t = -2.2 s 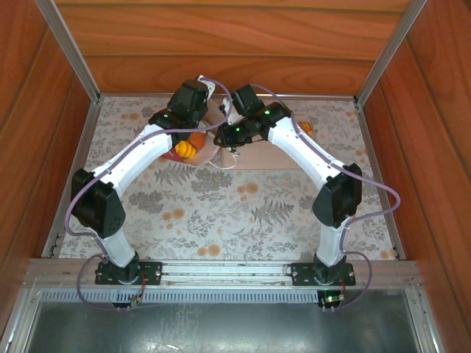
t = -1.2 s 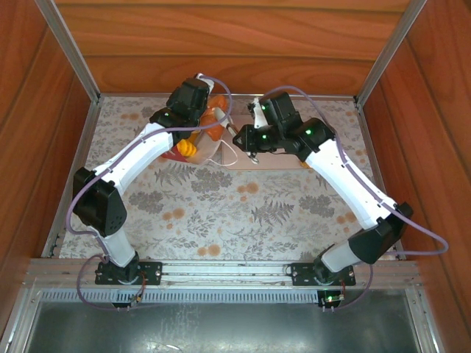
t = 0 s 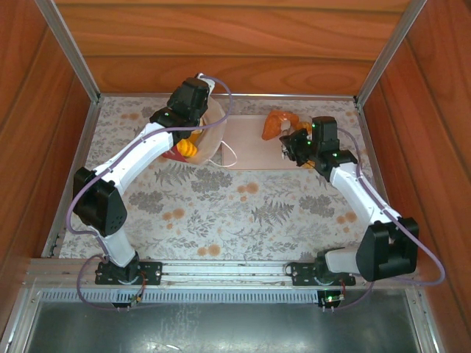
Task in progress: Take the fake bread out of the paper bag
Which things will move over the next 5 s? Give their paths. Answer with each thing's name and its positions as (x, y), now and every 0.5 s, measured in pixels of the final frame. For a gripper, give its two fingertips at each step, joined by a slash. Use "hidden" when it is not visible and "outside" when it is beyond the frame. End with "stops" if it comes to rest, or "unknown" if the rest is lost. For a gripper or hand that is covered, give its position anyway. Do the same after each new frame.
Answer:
white-tipped tongs: (285, 140) (280, 139) (280, 138) (278, 134) (284, 133) (285, 129) (275, 124) (265, 124) (266, 125) (270, 127) (271, 125)
robot's right gripper: (281, 139)/(283, 145) (276, 136)/(277, 143) (275, 134)/(275, 142) (274, 130)/(274, 141) (277, 129)/(277, 141) (284, 119)/(287, 125) (267, 123)/(270, 128) (258, 123)/(261, 129) (260, 125)/(262, 130) (266, 125)/(268, 130) (266, 126)/(269, 131)

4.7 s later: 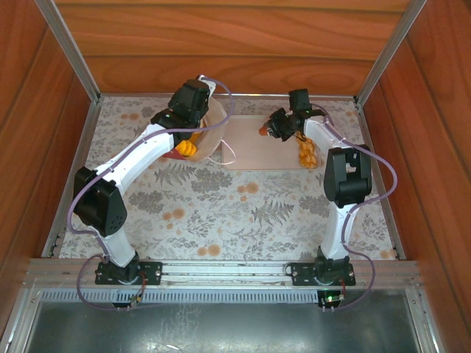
paper bag: (190, 132) (190, 132) (189, 133) (189, 134) (187, 135) (186, 137) stops
white-tipped tongs: (272, 127) (271, 124) (269, 121) (265, 122) (247, 134) (229, 147) (214, 157) (211, 159) (208, 161) stops
yellow ridged croissant: (185, 147) (185, 148) (185, 148) (185, 149) (184, 151) (183, 153) stops
robot's left gripper: (187, 94)/(187, 95) (187, 94)/(187, 94) (187, 94)/(187, 94) (187, 95)/(187, 95) (188, 95)/(188, 95) (189, 98)/(189, 98) (189, 102)/(189, 102) stops
robot's right gripper: (266, 125)/(268, 130) (266, 126)/(269, 131) (263, 123)/(266, 128) (260, 123)/(264, 127) (232, 156)/(238, 159) (213, 159)/(221, 163) (208, 158)/(217, 162) (206, 164)/(216, 167) (202, 167)/(214, 169) (201, 169)/(210, 170) (205, 166)/(213, 167)

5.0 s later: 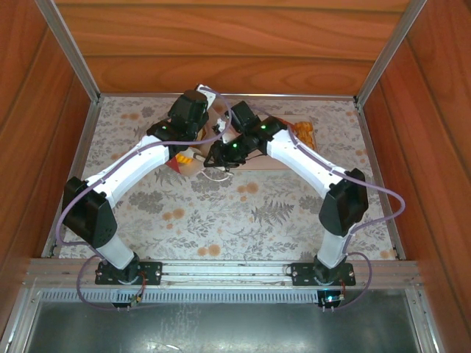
paper bag: (184, 140) (185, 140) (185, 140) (185, 141) (188, 141) (191, 143) (192, 143) (192, 143) (193, 141) (193, 138) (194, 137)
white-tipped tongs: (207, 161) (214, 159) (217, 158) (211, 160) (206, 165) (208, 168) (208, 168) (210, 166) (224, 163) (239, 160) (259, 155)
yellow ridged croissant: (183, 155) (185, 154) (184, 156) (183, 158) (183, 159) (185, 161) (187, 163) (188, 161) (202, 152) (216, 143) (237, 131)
robot's left gripper: (190, 103)/(190, 103) (189, 102)/(189, 102) (189, 102)/(189, 102) (190, 102)/(190, 102) (194, 104)/(194, 104) (197, 107)/(198, 107) (199, 107)/(199, 107) (199, 107)/(199, 107) (198, 106)/(198, 106) (189, 100)/(189, 100) (188, 100)/(188, 100)
robot's right gripper: (205, 166)/(213, 167) (211, 165)/(218, 165) (217, 162)/(222, 162) (210, 166)/(218, 167) (209, 169)/(220, 172) (209, 172)/(220, 176) (207, 171)/(217, 175) (211, 169)/(217, 172) (220, 164)/(226, 166) (235, 164)/(241, 165) (254, 161)/(261, 162)

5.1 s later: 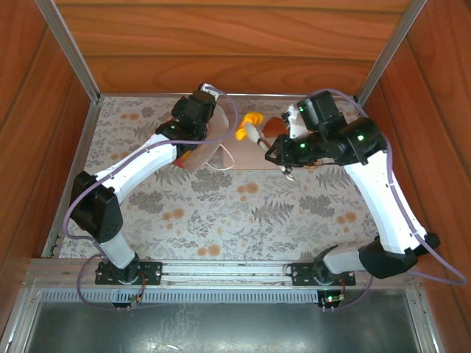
white-tipped tongs: (269, 151) (288, 156) (294, 155) (292, 153) (292, 152) (290, 153) (282, 155) (281, 155) (287, 154) (288, 152) (274, 146)
yellow ridged croissant: (249, 124) (274, 143) (283, 151) (285, 153) (283, 155) (282, 156) (282, 157) (283, 156) (288, 156) (292, 155) (293, 156)
robot's right gripper: (267, 157)/(273, 158) (287, 168)/(294, 169) (290, 167)/(297, 167) (288, 161)/(297, 161) (285, 161)/(298, 161) (285, 158)/(292, 158) (273, 164)/(279, 165) (274, 164)/(280, 165) (284, 164)/(290, 165) (284, 164)/(290, 165) (275, 145)/(280, 147)

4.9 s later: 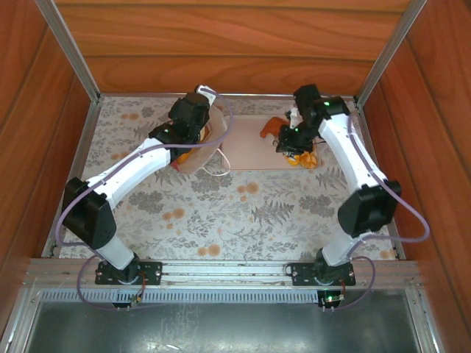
white-tipped tongs: (281, 146) (254, 146) (232, 152) (215, 158) (206, 159) (202, 160) (199, 160) (204, 159) (211, 155) (225, 152) (240, 148)
golden-orange croissant: (199, 138) (198, 139) (198, 139) (198, 139) (197, 140) (197, 140) (197, 140) (197, 140) (197, 138) (206, 132) (216, 125)
robot's right gripper: (278, 151)/(283, 153) (253, 148)/(260, 151) (226, 161)/(234, 162) (210, 159)/(219, 161) (201, 161)/(210, 164) (197, 166)/(207, 169) (195, 163)/(204, 166) (200, 162)/(206, 163) (208, 159)/(214, 160) (217, 160)/(223, 160) (233, 162)/(239, 162)

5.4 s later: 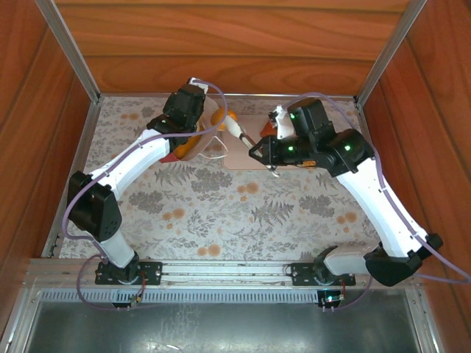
paper bag: (185, 131) (185, 131) (184, 132) (180, 134) (177, 137) stops
white-tipped tongs: (251, 146) (274, 151) (284, 153) (274, 149) (263, 146) (255, 146) (251, 146) (247, 141) (245, 141) (248, 145) (254, 148)
golden-orange croissant: (223, 120) (257, 132) (277, 139) hidden hidden hidden hidden (258, 143) (259, 143) (261, 143) (266, 144)
long orange bread: (186, 144) (186, 144) (184, 145) (180, 147) (176, 149) stops
robot's left gripper: (181, 97)/(181, 97) (181, 97)/(181, 97) (181, 97)/(181, 97) (176, 97)/(176, 97) (167, 99)/(167, 99) (166, 100)/(166, 100) stops
robot's right gripper: (251, 153)/(257, 154) (279, 152)/(287, 153) (282, 163)/(290, 163) (276, 157)/(283, 155) (265, 154)/(272, 152) (253, 158)/(264, 154) (249, 157)/(260, 153) (242, 149)/(248, 148) (237, 151)/(243, 151) (243, 155)/(249, 155) (256, 161)/(262, 160)

